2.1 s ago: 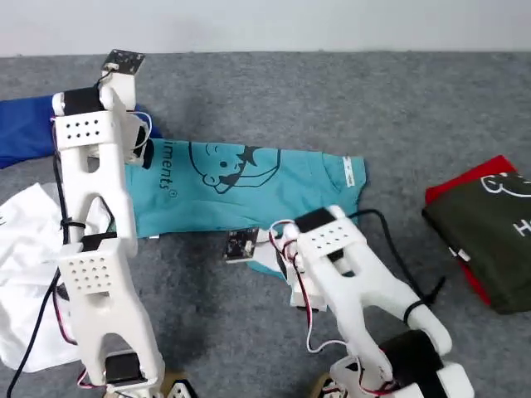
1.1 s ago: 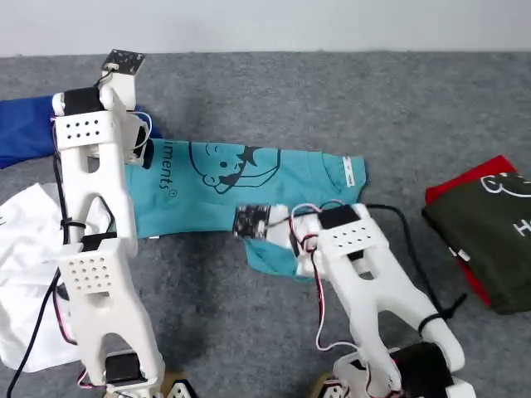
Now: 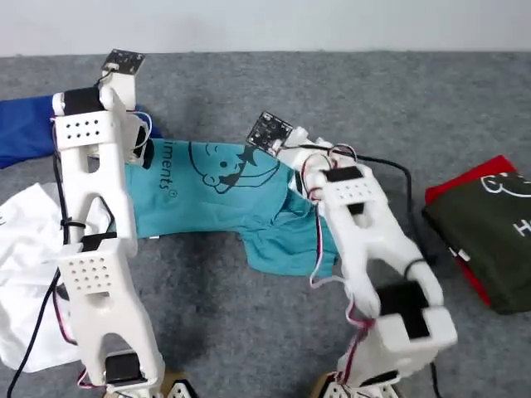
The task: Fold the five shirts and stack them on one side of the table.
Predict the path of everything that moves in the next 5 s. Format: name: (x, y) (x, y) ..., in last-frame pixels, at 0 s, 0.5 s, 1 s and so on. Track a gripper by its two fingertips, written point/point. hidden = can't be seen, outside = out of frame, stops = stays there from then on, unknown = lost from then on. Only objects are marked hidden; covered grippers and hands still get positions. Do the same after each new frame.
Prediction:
teal printed shirt: (247, 197) (247, 197) (247, 197) (247, 197) (247, 197) (247, 197) (247, 197) (247, 197) (246, 196) (243, 193) (238, 189)
left gripper: (133, 167)/(147, 167) (134, 174)/(148, 175) (134, 174)/(148, 176) (134, 174)/(148, 176) (134, 174)/(148, 176) (134, 174)/(148, 176) (134, 176)/(148, 178) (136, 182)/(150, 185) stops
right gripper: (295, 182)/(291, 187) (300, 170)/(293, 178) (304, 186)/(293, 199) (273, 181)/(263, 193) (274, 185)/(264, 199) (297, 221)/(294, 240) (302, 239)/(300, 259) (303, 250)/(302, 264) (299, 242)/(299, 251) (292, 219)/(291, 225) (286, 183)/(283, 188)

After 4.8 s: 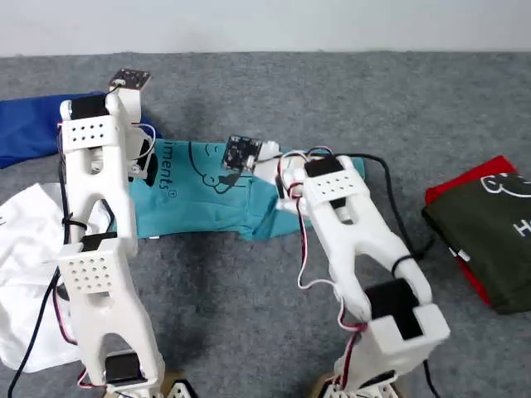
teal printed shirt: (239, 190) (236, 187) (236, 187) (236, 187) (236, 187) (236, 187) (244, 187) (264, 187) (284, 187) (295, 184) (300, 182)
left gripper: (136, 182)/(150, 185) (136, 182)/(150, 185) (124, 175)/(144, 176) (118, 173)/(139, 173) (121, 180)/(138, 180) (124, 187)/(136, 188) (152, 190)/(160, 191) (216, 184)/(223, 186) (280, 179)/(286, 182) (323, 184)/(329, 187) (338, 189)/(346, 193)
right gripper: (285, 192)/(282, 197) (289, 169)/(285, 175) (297, 162)/(289, 171) (304, 161)/(294, 173) (311, 169)/(301, 181) (318, 177)/(308, 190) (338, 186)/(327, 199) (377, 196)/(362, 208) (415, 206)/(398, 217) (426, 208)/(408, 218) (454, 210)/(435, 218)

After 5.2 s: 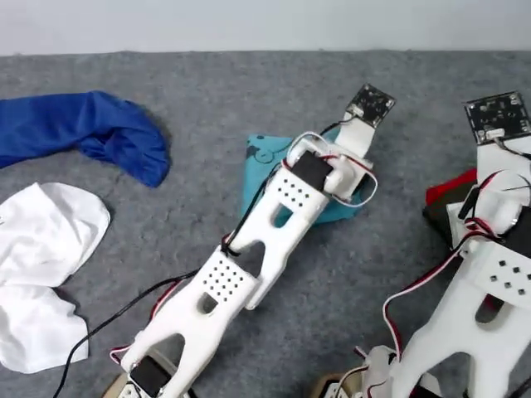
teal printed shirt: (300, 182) (300, 187) (300, 187) (300, 186) (299, 185) (339, 182) (408, 184) (484, 211) (504, 232) (505, 237) (504, 238)
left gripper: (339, 190)/(348, 195) (305, 151)/(330, 162) (162, 129)/(184, 129) (160, 128)/(182, 128) (178, 129)/(200, 130) (189, 129)/(212, 132) (189, 129)/(212, 132) (189, 129)/(212, 132) (189, 129)/(212, 132) (180, 122)/(204, 124) outside
right gripper: (471, 212)/(451, 218) (468, 211)/(448, 217) (339, 178)/(321, 191) (347, 173)/(328, 181) (339, 175)/(328, 179) (375, 167)/(368, 169) (445, 169)/(439, 169) (529, 232)/(529, 229) outside outside outside

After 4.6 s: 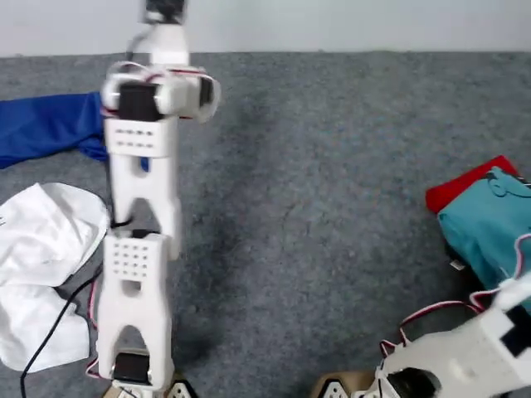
white printed shirt: (41, 272) (41, 272) (41, 272) (41, 272) (41, 272) (40, 271) (41, 261) (79, 225) (152, 203) (241, 212) (238, 204)
left gripper: (178, 120)/(202, 122) outside outside outside (3, 327)/(11, 306) (9, 330)/(12, 321) (15, 296)/(19, 291) (108, 251)/(113, 251) (213, 215)/(217, 219) (278, 190)/(281, 197) (223, 167)/(228, 172)
right gripper: outside outside (400, 206)/(381, 217) (397, 206)/(378, 218) (395, 206)/(376, 218) (396, 206)/(377, 218) (396, 206)/(377, 218) (417, 210)/(397, 219) (444, 221)/(424, 225) (467, 237)/(447, 237) (408, 233)/(390, 240)

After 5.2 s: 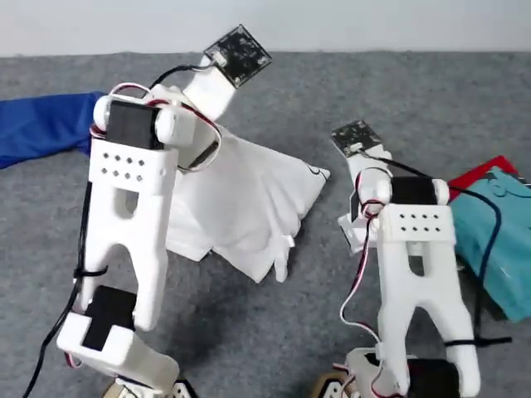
white printed shirt: (232, 200) (246, 210) (199, 201) (251, 211) (268, 228) (268, 230) (266, 229) (265, 228) (266, 228) (289, 216) (316, 216)
left gripper: (197, 161)/(202, 166) (241, 173)/(246, 178) (129, 160)/(135, 164) (284, 159)/(289, 165) (322, 165)/(343, 188) (182, 133)/(210, 147) (82, 160)/(105, 161) (35, 187)/(53, 180) (36, 189)/(55, 183) (37, 190)/(56, 183) (66, 197)/(89, 189)
right gripper: (370, 231)/(352, 242) (421, 239)/(403, 243) (421, 239)/(403, 243) (460, 253)/(441, 252) (467, 258)/(450, 256) (389, 231)/(371, 238) (263, 213)/(249, 227) (179, 205)/(167, 220) (186, 210)/(180, 216) (220, 160)/(215, 164) (314, 137)/(308, 141)

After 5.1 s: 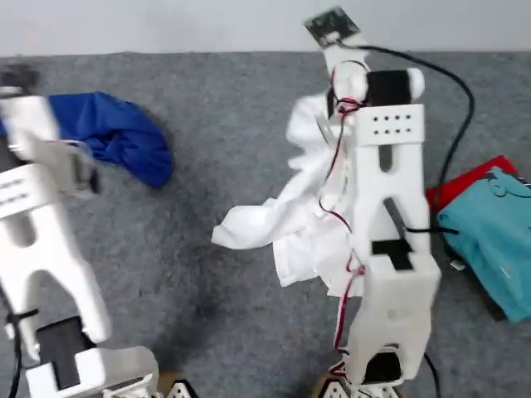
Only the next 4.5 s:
white printed shirt: (322, 217) (319, 242) (325, 255) (333, 256) (338, 259) (350, 274) (346, 275) stops
left gripper: (73, 198)/(97, 190) (197, 251)/(219, 262) (220, 262)/(238, 270) (230, 267)/(243, 277) stops
right gripper: (335, 135)/(329, 138) (370, 226)/(363, 229) (404, 261)/(397, 263) (436, 270)/(430, 270) (445, 284)/(439, 283) (464, 312)/(458, 309) (433, 314)/(426, 313) (413, 305)/(399, 306) (423, 313)/(407, 313) (424, 322)/(408, 323)

